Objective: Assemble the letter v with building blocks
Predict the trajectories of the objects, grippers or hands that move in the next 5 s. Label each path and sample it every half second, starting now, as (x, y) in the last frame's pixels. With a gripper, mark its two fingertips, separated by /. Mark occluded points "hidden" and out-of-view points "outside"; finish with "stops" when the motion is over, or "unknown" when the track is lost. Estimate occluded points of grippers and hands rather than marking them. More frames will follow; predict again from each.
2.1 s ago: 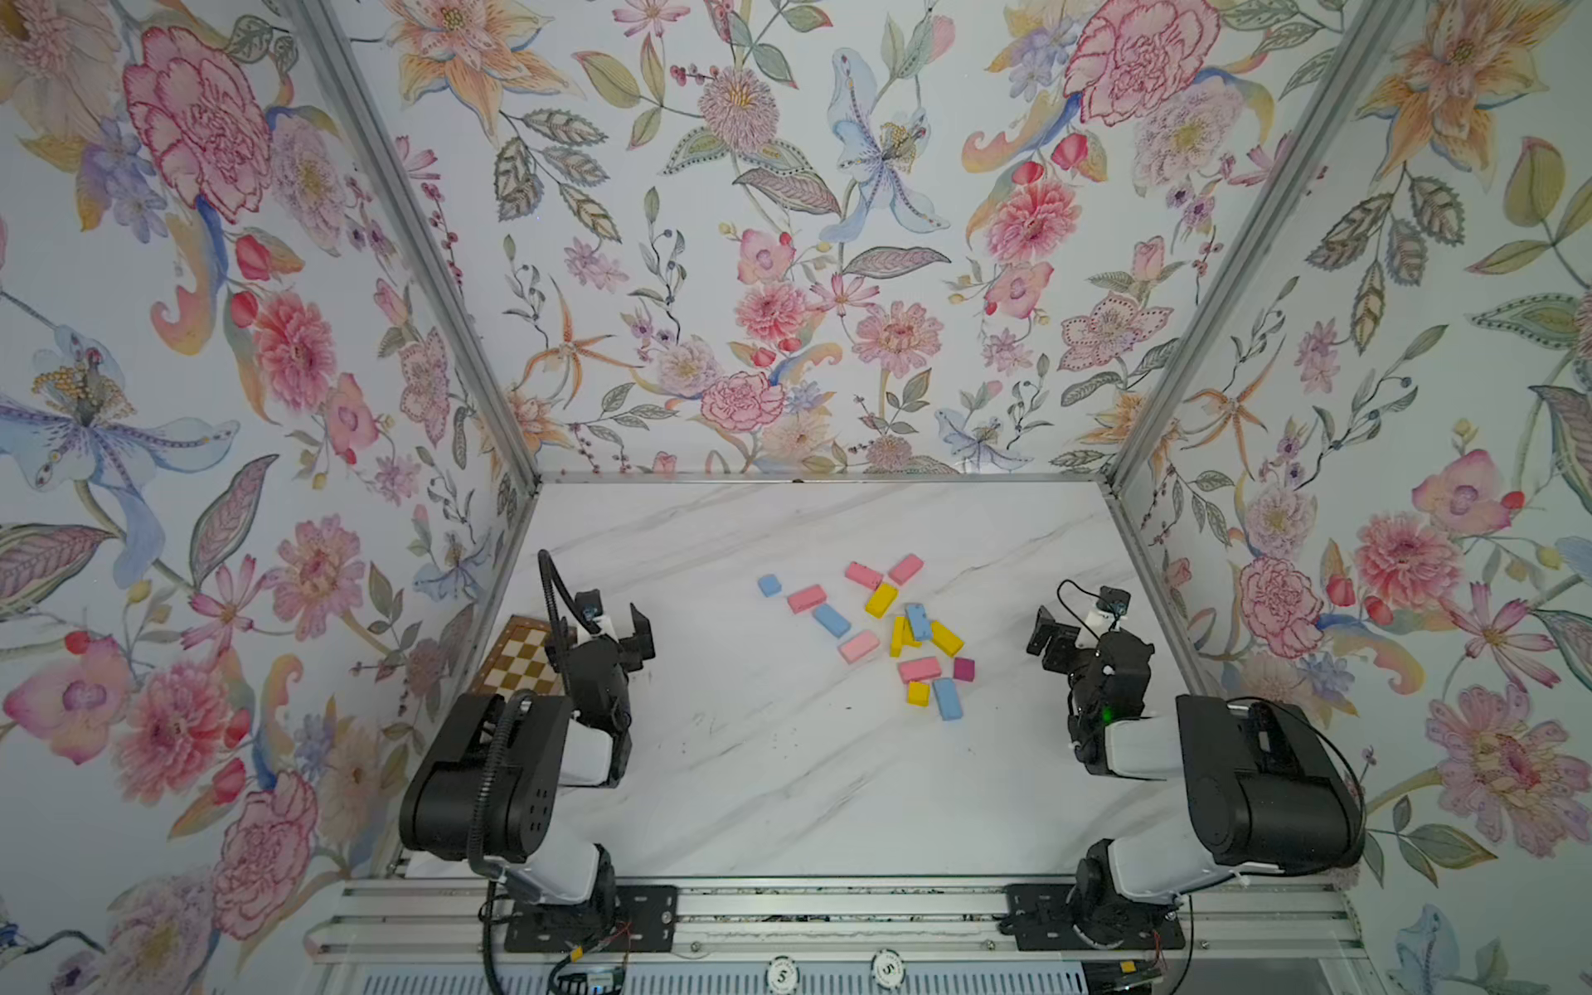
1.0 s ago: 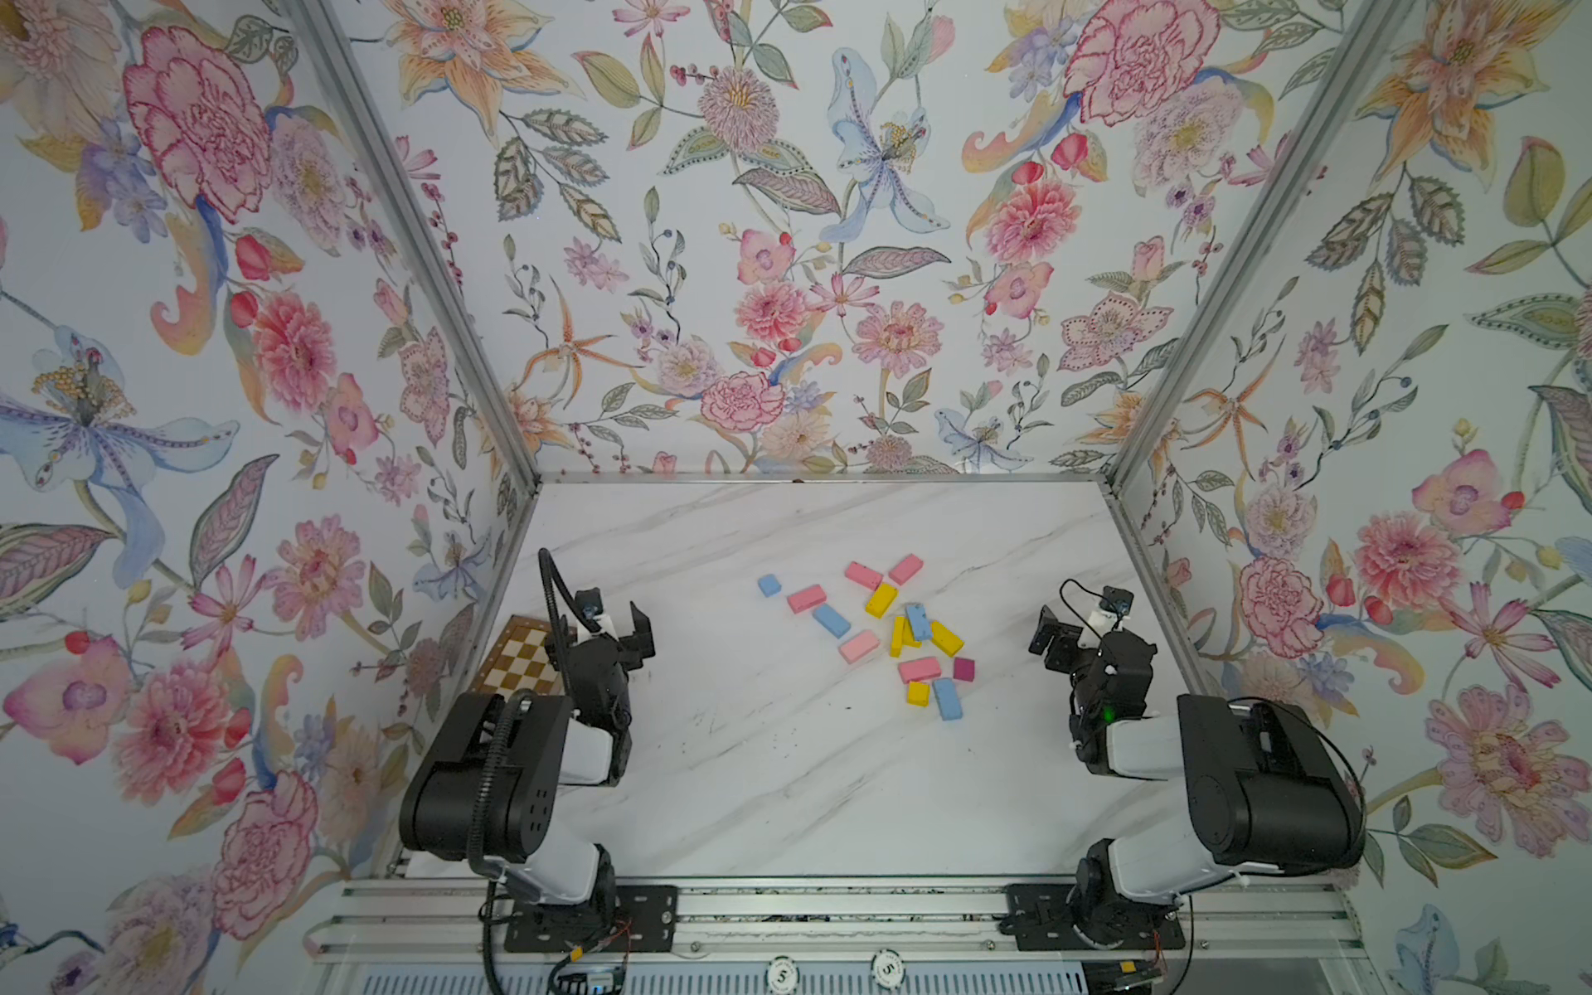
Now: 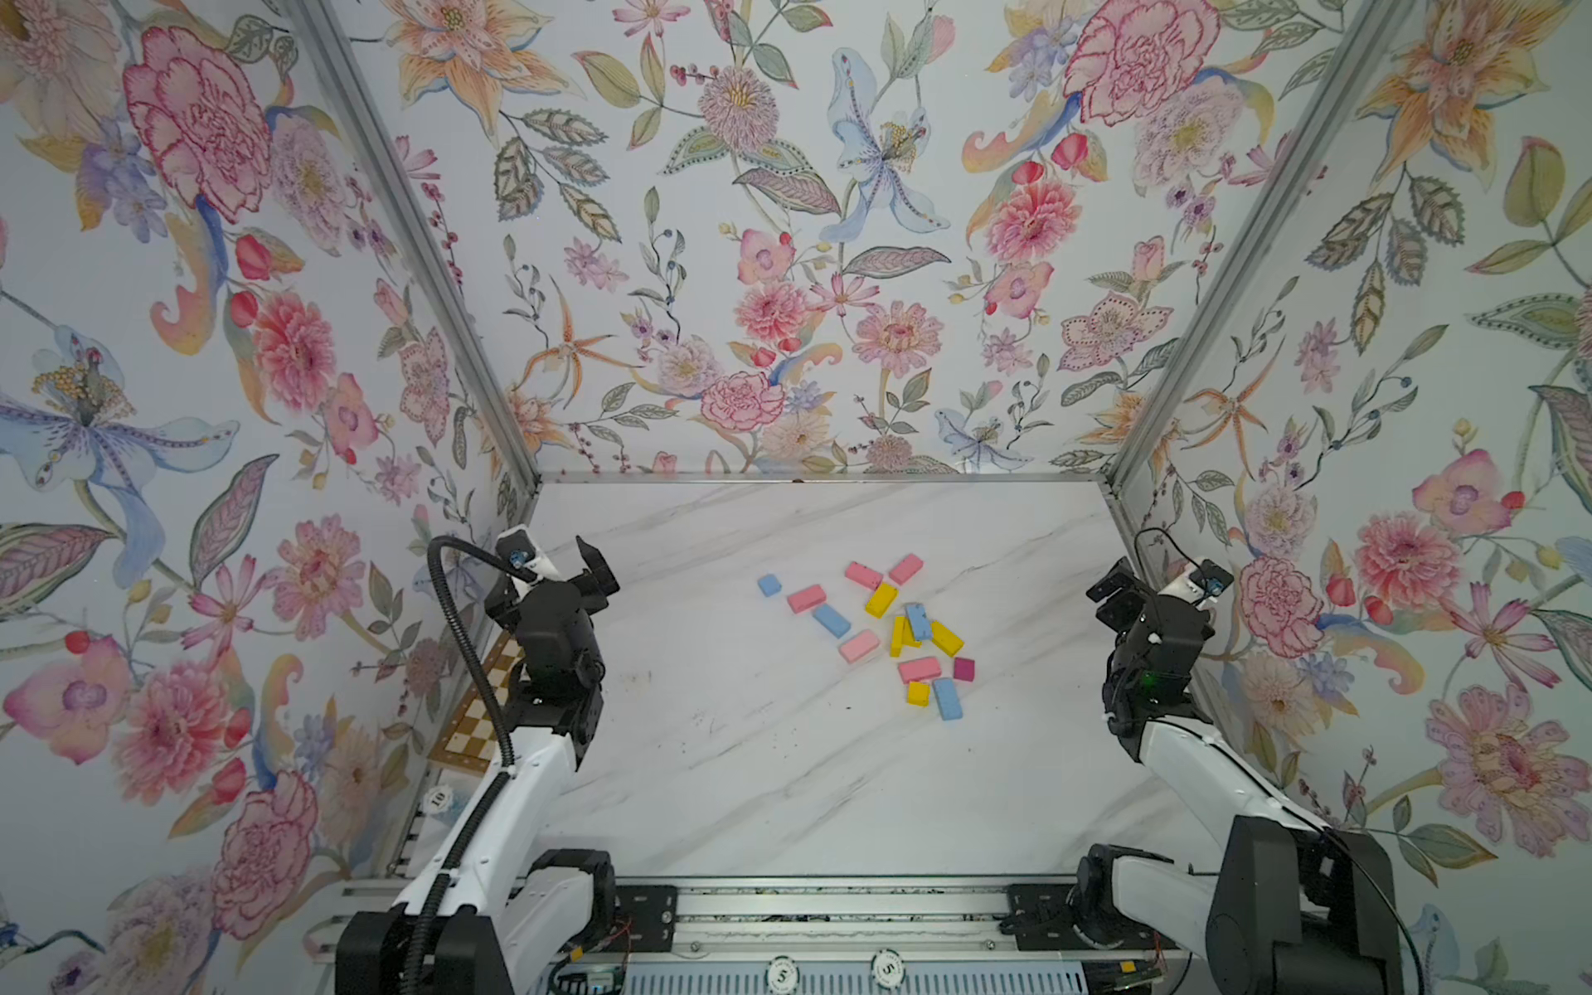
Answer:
robot's left gripper: (511, 573)/(580, 542) (670, 555)/(730, 541) (759, 560)/(815, 562) (783, 561)/(823, 574) (797, 576)/(836, 593) (799, 585)/(832, 600) (802, 594)/(824, 599) (785, 608)/(812, 610) (784, 610)/(801, 609) (669, 586)/(684, 576) (650, 605)/(663, 594)
robot's right gripper: (1121, 561)/(1179, 602) (972, 554)/(1032, 569) (914, 587)/(970, 597) (973, 603)/(1030, 623) (974, 616)/(1030, 636) (974, 617)/(1030, 638) (973, 616)/(1029, 637) (970, 615)/(1026, 635) (962, 615)/(1021, 631) (903, 592)/(962, 593) (882, 602)/(939, 598)

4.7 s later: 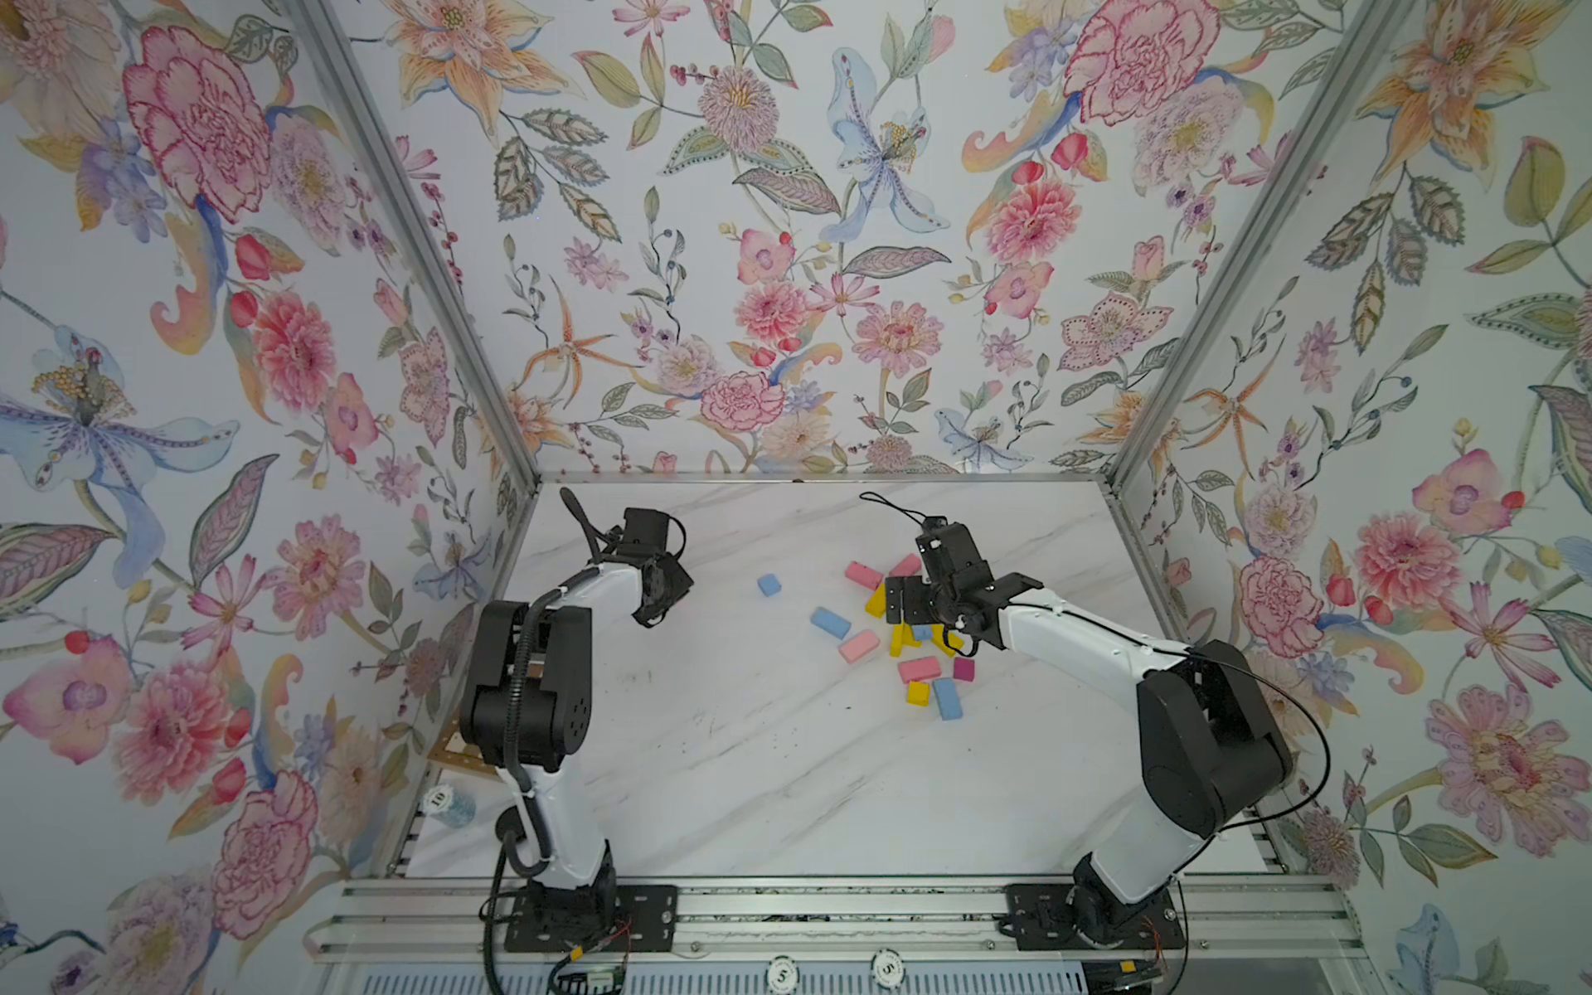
robot's left gripper: (662, 597)/(676, 586) (646, 599)/(659, 588) (649, 584)/(663, 574) (659, 590)/(672, 580) (660, 598)/(681, 582) (631, 544)/(680, 511) (627, 582)/(686, 557) (601, 586)/(663, 563) (621, 614)/(672, 581) (606, 657)/(643, 611) (606, 659)/(643, 613)
robot's right gripper: (890, 596)/(948, 594) (876, 604)/(933, 600) (882, 588)/(938, 586) (893, 573)/(949, 570) (889, 571)/(944, 567) (876, 552)/(921, 544) (846, 574)/(879, 560) (850, 578)/(866, 570) (786, 582)/(799, 574) (720, 614)/(735, 605) (716, 626)/(743, 611)

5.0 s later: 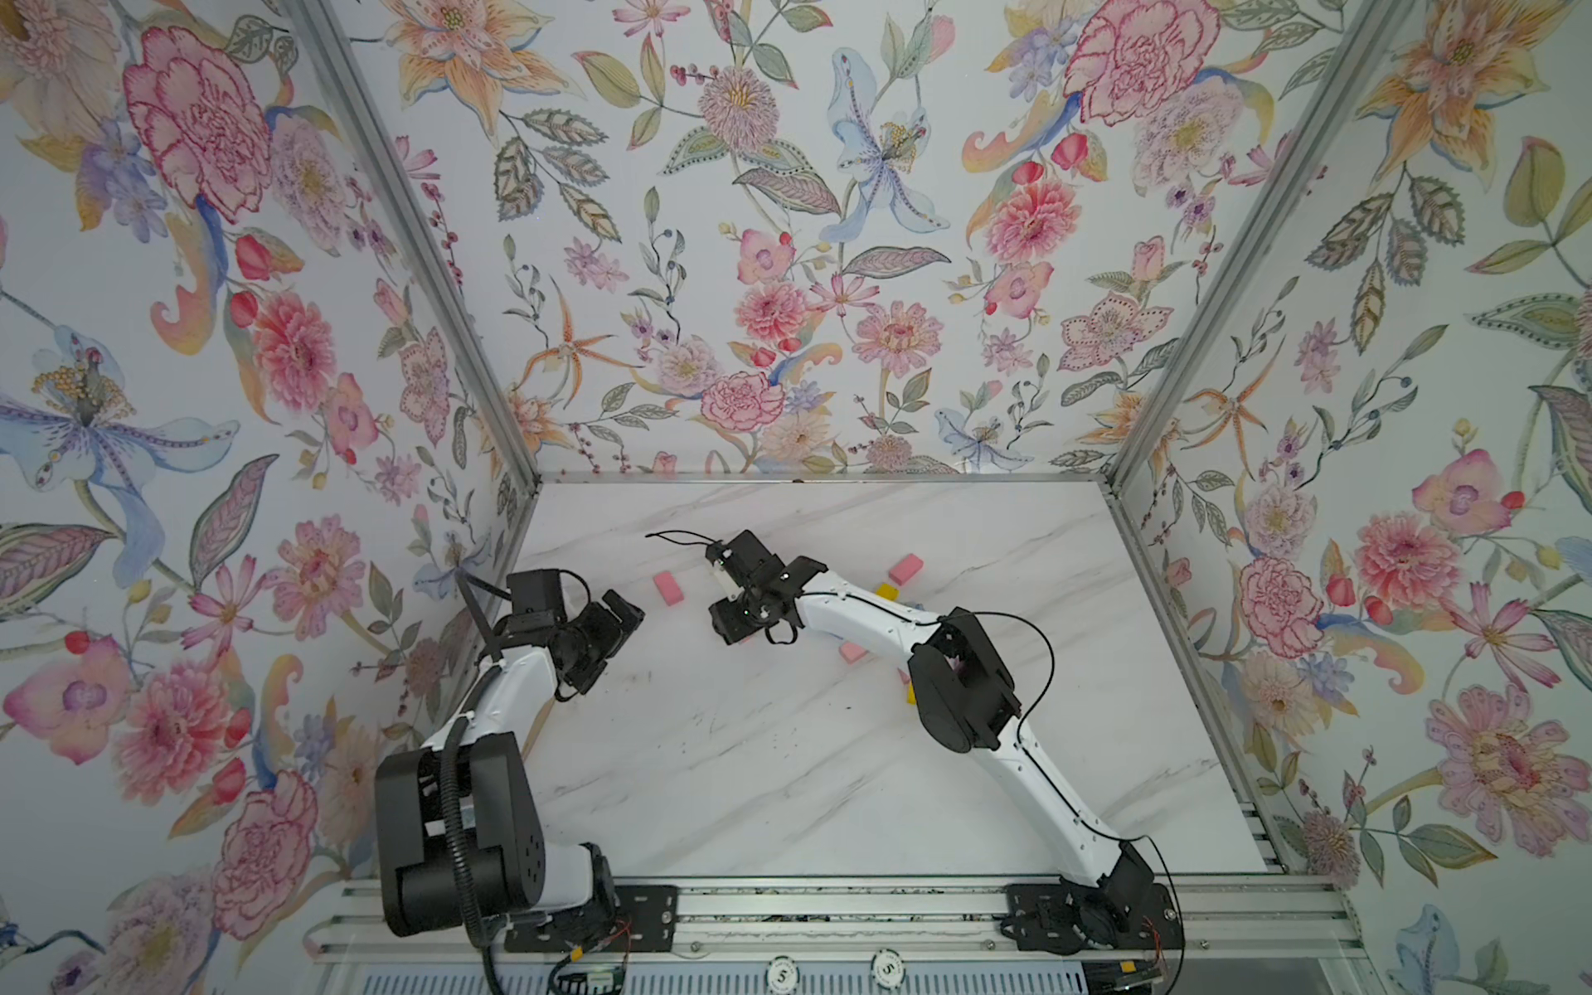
pink rectangular block: hidden (736, 624) (735, 625) (735, 626) (734, 627) (707, 620) (682, 614) stops
robot's left gripper: (606, 660)/(642, 613) (667, 614)/(714, 586) (722, 623)/(766, 610) (718, 626)/(757, 617) (728, 626)/(745, 623) (677, 622)/(693, 617) (673, 616)/(689, 609) stops
robot's right gripper: (715, 626)/(741, 612) (837, 542)/(892, 534) (901, 581)/(956, 582) (900, 584)/(955, 584) (902, 587)/(957, 587) (844, 603)/(898, 589) (827, 604)/(880, 587) stops

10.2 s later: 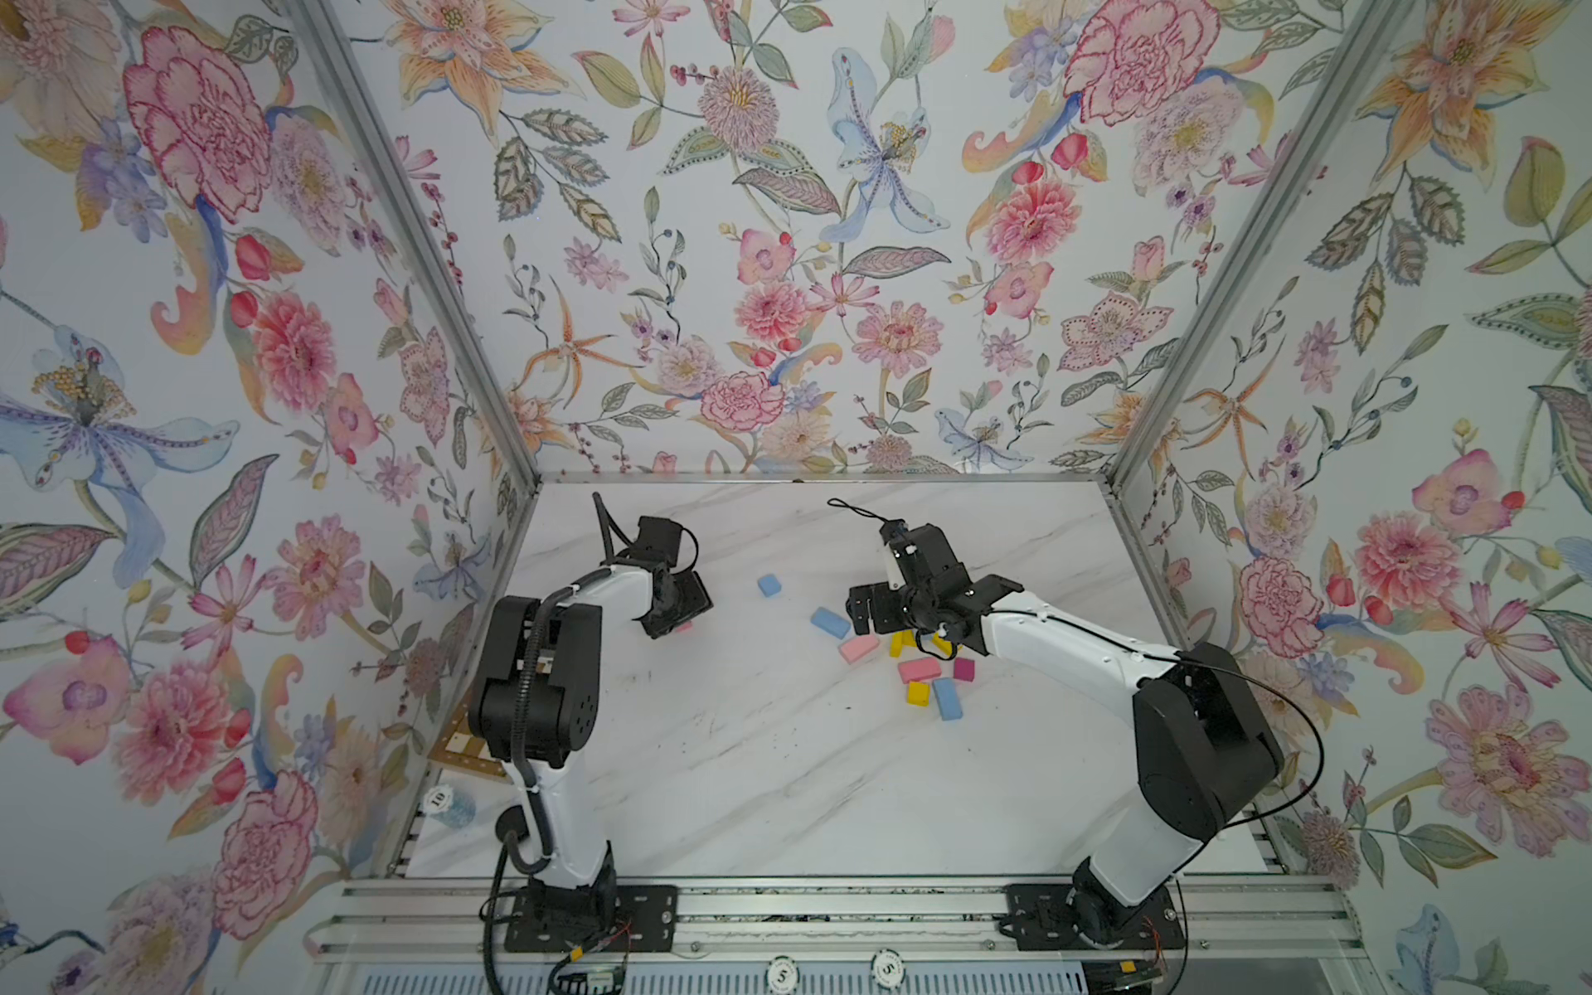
robot's left gripper: (671, 620)/(704, 602) (672, 620)/(703, 602) (671, 621)/(696, 607) (671, 621)/(691, 611) (672, 620)/(689, 610) (671, 619)/(689, 608) (667, 619)/(689, 606) (663, 620)/(693, 601) (670, 581)/(719, 555) (756, 546)/(821, 548) (769, 542)/(836, 557)
robot's right gripper: (848, 606)/(903, 597) (848, 606)/(903, 597) (848, 607)/(903, 597) (848, 608)/(903, 598) (848, 608)/(903, 599) (848, 608)/(903, 599) (850, 607)/(905, 598) (852, 607)/(908, 599) (889, 584)/(945, 584) (952, 637)/(995, 647) (950, 665)/(979, 671)

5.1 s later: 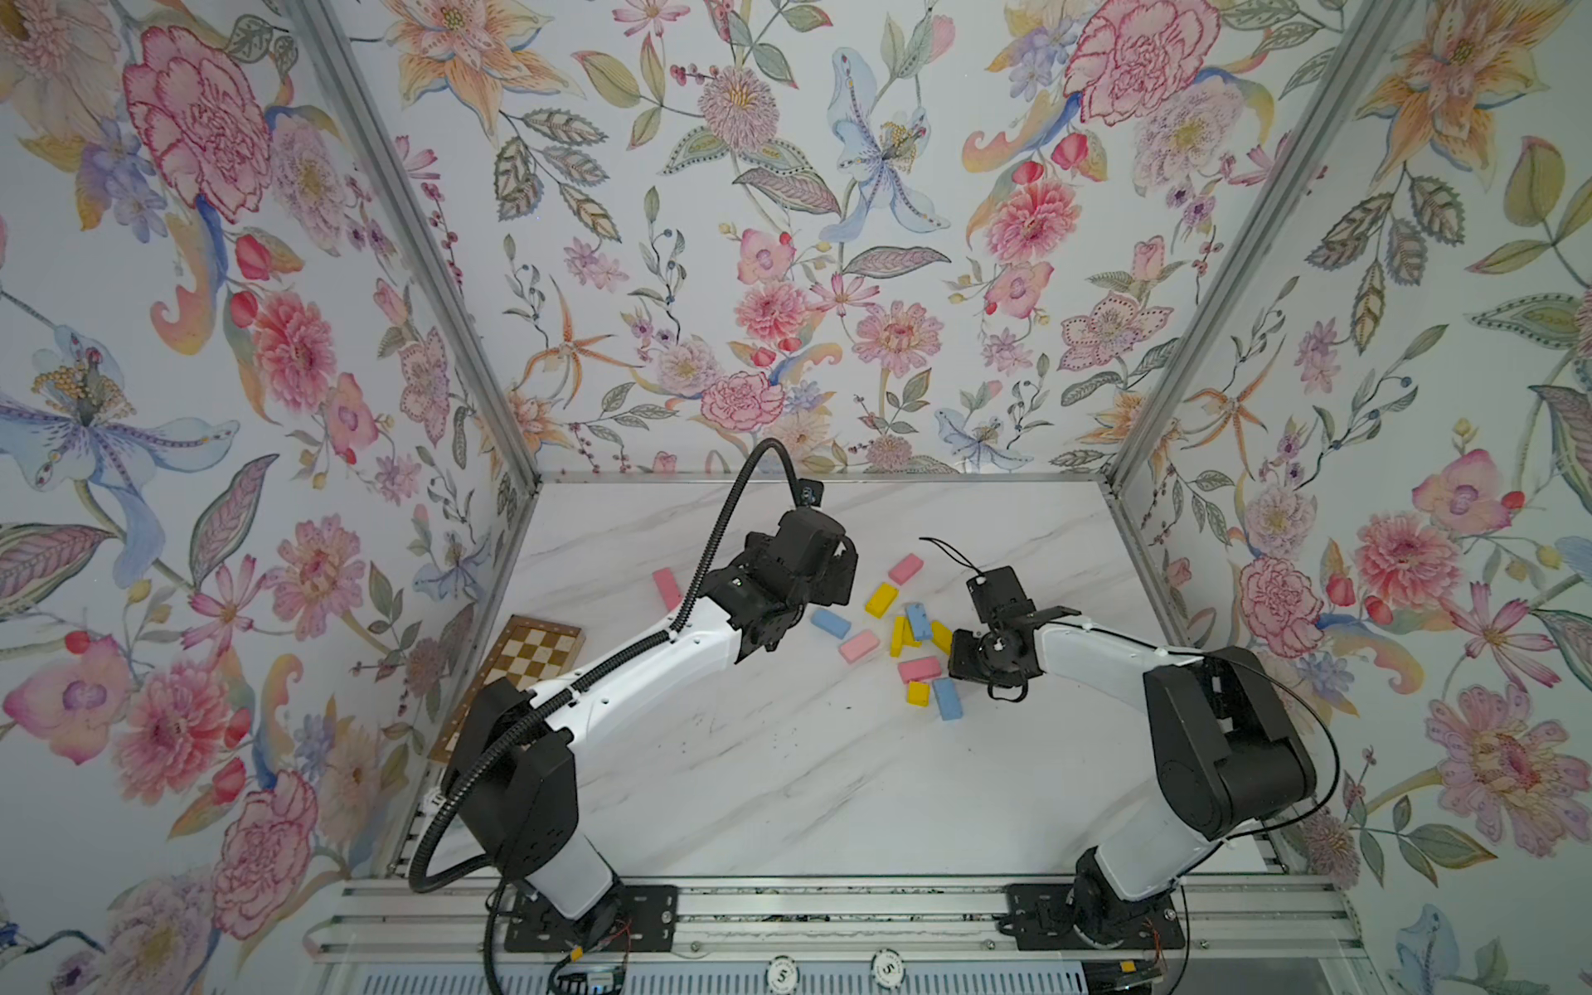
robot's left gripper: (776, 545)/(842, 559) (789, 597)/(850, 600) (661, 608)/(716, 581) (628, 656)/(679, 619) (651, 646)/(708, 618) (768, 612)/(814, 612) (763, 626)/(804, 633) (764, 630)/(797, 636) stops
robot's right gripper: (950, 665)/(978, 671) (945, 639)/(961, 639) (802, 623)/(816, 617) (781, 635)/(797, 628) (810, 601)/(857, 589) (925, 588)/(981, 595) stops

